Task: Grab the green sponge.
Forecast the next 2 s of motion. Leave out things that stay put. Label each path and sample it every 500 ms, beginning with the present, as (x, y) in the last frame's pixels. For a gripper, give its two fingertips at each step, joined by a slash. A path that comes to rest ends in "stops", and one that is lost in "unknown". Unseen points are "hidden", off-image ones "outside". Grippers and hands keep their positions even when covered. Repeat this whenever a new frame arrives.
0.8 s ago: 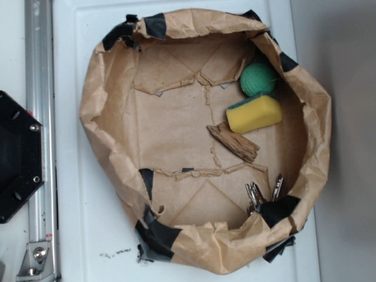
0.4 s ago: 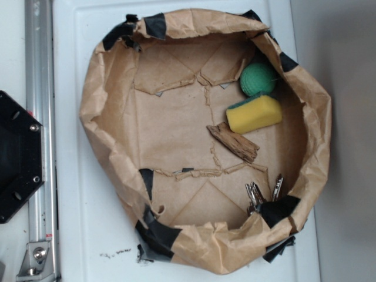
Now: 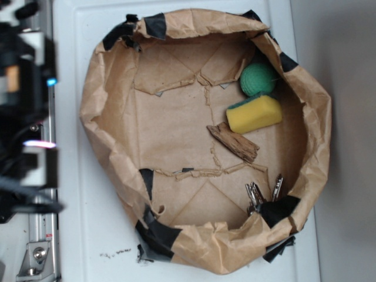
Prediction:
yellow and green sponge: (254, 114) (254, 114) (256, 114) (255, 123) (241, 136)
brown piece of wood: (234, 142) (234, 142) (236, 143) (231, 148) (227, 152)
black robot gripper: (46, 68)/(45, 148) (169, 84)/(167, 149) (229, 94)/(237, 138) (246, 106)/(256, 138) (233, 120)/(237, 151)

